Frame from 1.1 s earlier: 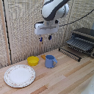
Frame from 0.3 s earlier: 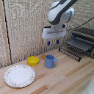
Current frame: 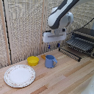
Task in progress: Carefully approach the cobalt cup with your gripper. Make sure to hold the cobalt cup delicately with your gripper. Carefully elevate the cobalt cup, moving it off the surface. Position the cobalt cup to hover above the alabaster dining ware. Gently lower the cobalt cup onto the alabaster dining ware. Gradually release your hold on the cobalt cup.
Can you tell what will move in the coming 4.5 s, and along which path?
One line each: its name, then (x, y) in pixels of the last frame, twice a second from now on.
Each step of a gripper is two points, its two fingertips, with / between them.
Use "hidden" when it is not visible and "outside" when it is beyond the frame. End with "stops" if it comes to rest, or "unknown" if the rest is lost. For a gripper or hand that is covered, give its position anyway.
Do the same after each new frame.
blue cup with handle: (50, 62) (50, 62) (50, 62) (50, 62) (51, 60) (51, 57) (49, 54) (42, 50) (32, 53) (23, 65)
gripper: (58, 46)/(51, 47) (59, 52)/(51, 53) (59, 57)/(52, 58) (59, 59)/(52, 61) (56, 60)/(53, 60) (55, 59)/(55, 59) (55, 51)/(55, 51) (47, 47)/(47, 47) (37, 50)/(37, 51) (27, 61)/(27, 62)

